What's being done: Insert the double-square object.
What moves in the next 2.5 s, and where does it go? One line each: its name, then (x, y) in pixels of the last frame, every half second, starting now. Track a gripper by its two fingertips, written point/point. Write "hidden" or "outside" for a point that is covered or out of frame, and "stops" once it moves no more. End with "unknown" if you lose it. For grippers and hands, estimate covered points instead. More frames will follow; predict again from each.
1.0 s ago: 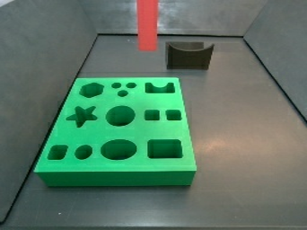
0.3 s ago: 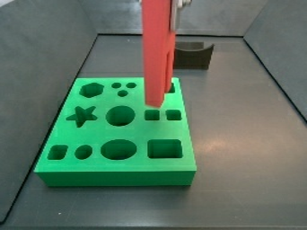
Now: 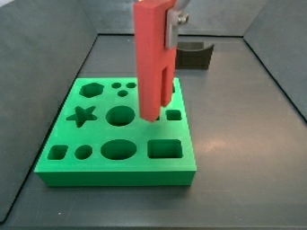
red double-square peg: (155, 56) (153, 62) (156, 65) (164, 68) (164, 71) (166, 85)
robot gripper: (171, 47)/(145, 41) (165, 58)/(148, 49) (164, 63)/(154, 53) (168, 69)/(164, 58) (166, 71)/(165, 60) (169, 85)/(167, 73)

